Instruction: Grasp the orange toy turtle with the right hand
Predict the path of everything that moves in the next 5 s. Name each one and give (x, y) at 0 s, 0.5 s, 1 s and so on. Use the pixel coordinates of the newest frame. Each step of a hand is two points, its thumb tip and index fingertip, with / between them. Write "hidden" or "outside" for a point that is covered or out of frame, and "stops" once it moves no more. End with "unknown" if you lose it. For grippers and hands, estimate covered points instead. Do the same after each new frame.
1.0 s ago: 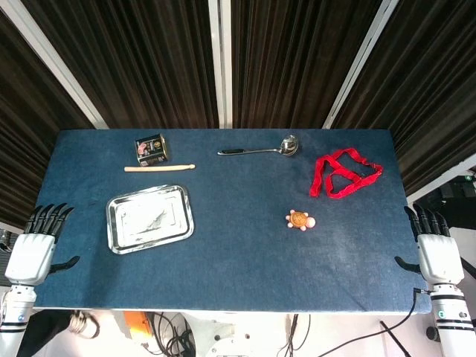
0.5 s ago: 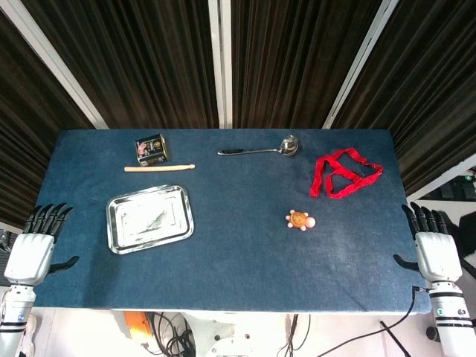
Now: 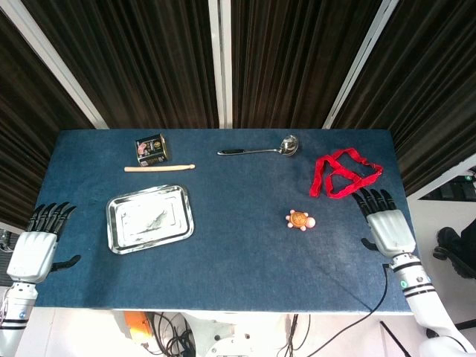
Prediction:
orange toy turtle: (300, 220) (300, 220) (300, 220) (299, 222) (301, 221) (308, 222) (305, 222) (304, 222) (309, 222) stops
right robot hand: (361, 239)/(352, 193) (321, 225)/(306, 190) (306, 226)/(293, 199) (303, 227)/(294, 208) (306, 227)/(296, 206) (314, 233)/(302, 205) (308, 227)/(300, 208) (307, 225)/(298, 208) (313, 228)/(300, 203) (312, 226)/(303, 208) (312, 224)/(303, 210)

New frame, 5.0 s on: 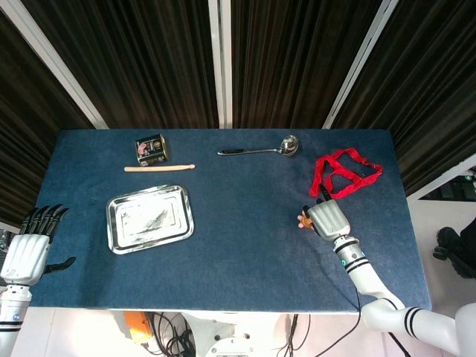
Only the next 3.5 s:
robot's right hand: (317, 221) (314, 215) (313, 216) (318, 223) (312, 213) (318, 216) (321, 221) (313, 211)

